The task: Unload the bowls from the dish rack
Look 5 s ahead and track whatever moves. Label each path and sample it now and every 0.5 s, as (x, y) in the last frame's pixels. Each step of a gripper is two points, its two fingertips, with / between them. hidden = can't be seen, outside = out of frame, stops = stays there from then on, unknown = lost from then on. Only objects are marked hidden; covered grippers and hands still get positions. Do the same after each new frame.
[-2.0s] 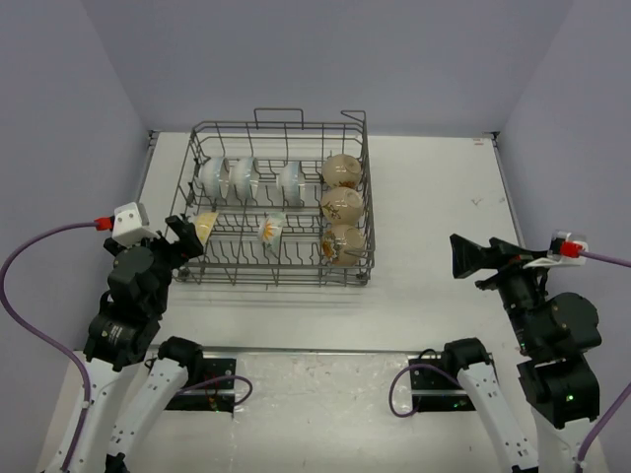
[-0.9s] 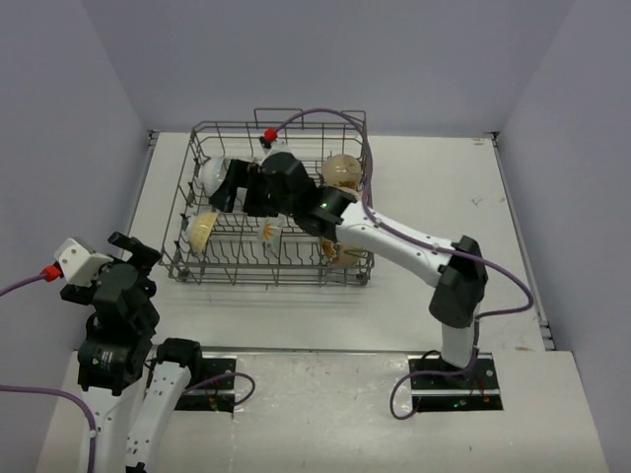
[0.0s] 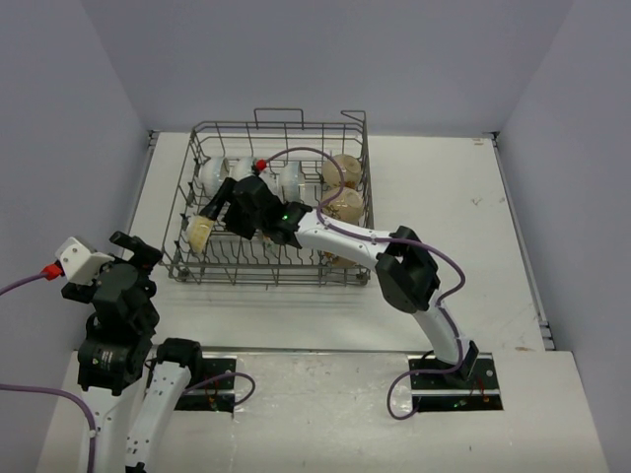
yellow patterned bowl: (201, 231) (201, 231) (201, 231) (200, 232) (199, 232) (199, 231) (199, 230) (190, 219) (214, 180) (412, 134) (439, 193)
robot's left gripper: (105, 269)/(135, 237) (107, 268)/(139, 237) (108, 268)/(139, 237) (108, 267)/(140, 237) (108, 267)/(140, 237) (108, 267)/(140, 237) (108, 268)/(139, 237) (107, 268)/(139, 237) (105, 270)/(136, 239) (122, 253)/(157, 228) (140, 245)/(177, 226)
robot's right gripper: (202, 214)/(226, 227) (192, 215)/(214, 227) (185, 217)/(203, 229) (193, 223)/(202, 230) (197, 224)/(197, 225) (197, 221)/(198, 222) (197, 221)/(198, 222) (187, 211)/(188, 212) (198, 185)/(199, 185) (454, 98)/(455, 98) (425, 193)/(426, 193)

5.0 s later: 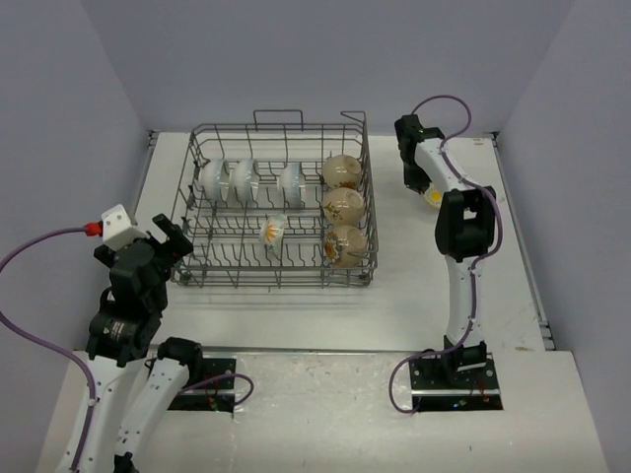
robot's right gripper: (424, 191)/(425, 191) (426, 194)/(432, 193) (424, 174)/(445, 172) (327, 152)/(359, 151) (269, 217)/(299, 225) (263, 222)/(290, 234) (263, 225)/(282, 236) (263, 227)/(275, 234) (268, 230)/(269, 231) (267, 228)/(267, 229) (264, 225)/(265, 225)

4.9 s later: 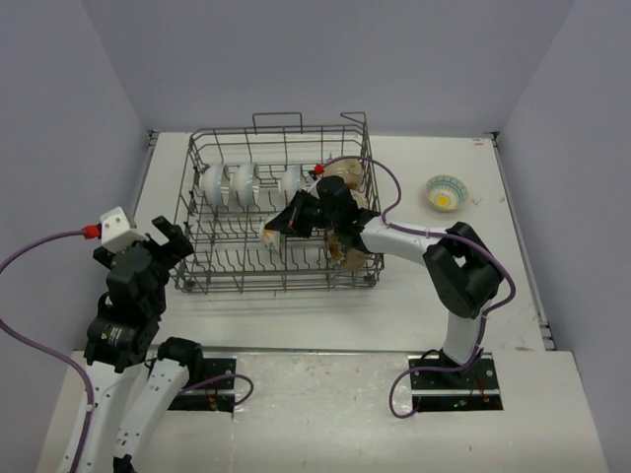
white bowl with orange flower: (272, 234) (261, 193) (401, 110) (437, 162) (452, 183) (449, 190) stops
robot's left gripper: (140, 245)/(177, 226) (139, 245)/(177, 226) (139, 245)/(177, 226) (143, 244)/(180, 226) (145, 244)/(183, 227) (145, 244)/(183, 227) (145, 244)/(183, 227) (165, 233)/(203, 221) (303, 219)/(334, 221) (315, 236)/(346, 234) (327, 235)/(357, 232)
robot's right gripper: (266, 227)/(267, 227) (252, 192)/(253, 192) (382, 103)/(383, 103) (434, 171)/(435, 171) (437, 182)/(438, 182) (435, 192)/(436, 192) (430, 191)/(444, 190) (429, 176)/(458, 179) (415, 193)/(447, 198) (408, 233)/(434, 226) (407, 238)/(432, 229)

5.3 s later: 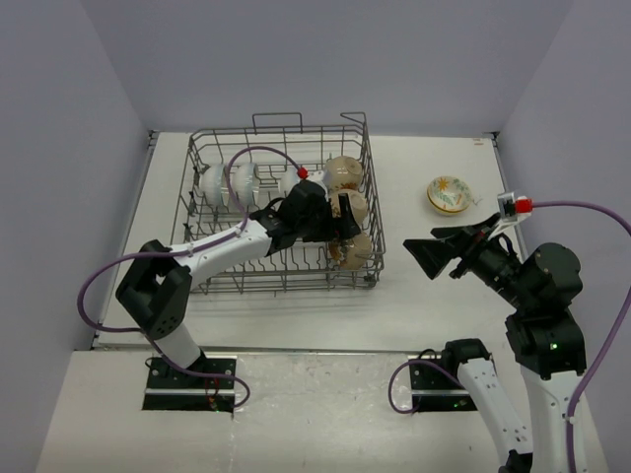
robot's left gripper: (329, 234)/(359, 231) (330, 230)/(361, 228) (325, 239)/(357, 237) (332, 247)/(362, 244) (333, 242)/(363, 238) (342, 243)/(365, 239) (357, 241)/(364, 239) (361, 238)/(363, 238) (366, 240)/(366, 239) stops

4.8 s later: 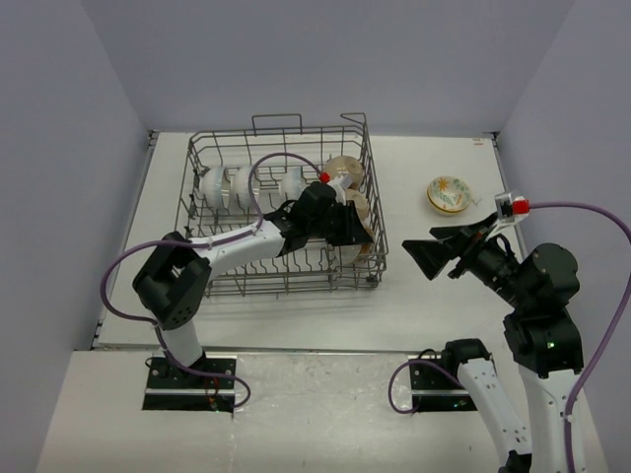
tan floral bowl: (353, 242) (351, 241) (340, 232) (335, 213) (343, 188) (360, 222) (349, 219) (363, 213) (379, 207) (394, 202) (395, 213)
robot's left gripper: (364, 241)/(369, 240) (366, 240)/(367, 240) (356, 226)/(356, 226) (350, 213)/(351, 213) (353, 211)/(353, 211) (363, 249)/(363, 250) (363, 249)/(363, 250) (301, 183)/(337, 213) (217, 207)/(259, 213) (209, 216)/(251, 222) (219, 217)/(261, 224)
robot's right gripper: (406, 240)/(431, 228) (406, 240)/(431, 228) (406, 239)/(431, 227) (409, 227)/(436, 219) (365, 165)/(405, 159) (357, 205)/(388, 194) (371, 214)/(374, 212) (428, 170)/(431, 170) (449, 205)/(452, 206) (410, 206)/(412, 207) (411, 218)/(413, 218)

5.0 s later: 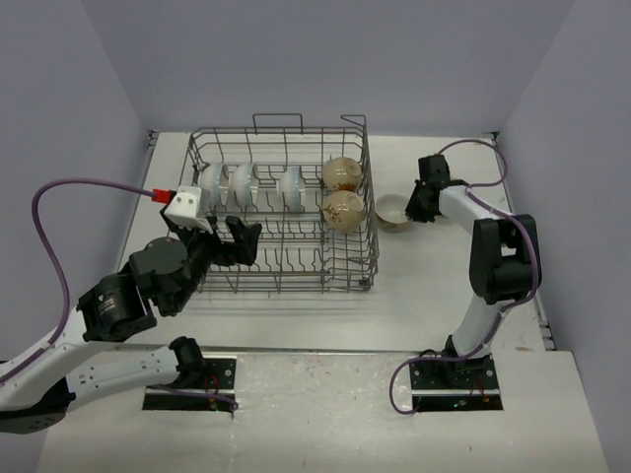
robot's left gripper: (219, 217)/(260, 224) (229, 217)/(271, 223) (282, 201)/(316, 201) (311, 212)/(341, 205) (319, 213)/(348, 206) (323, 203)/(349, 196) (328, 209)/(352, 202) (331, 209)/(353, 202) (334, 211)/(350, 206) (335, 211)/(352, 205) (339, 206)/(356, 201)
robot's right gripper: (410, 217)/(412, 218) (411, 213)/(424, 218) (424, 183)/(456, 199) (444, 208)/(479, 221) (445, 220)/(480, 228) (443, 221)/(478, 228) (442, 221)/(478, 228) (442, 221)/(478, 228) (440, 222)/(475, 227) (437, 223)/(472, 227) (435, 223)/(470, 227)

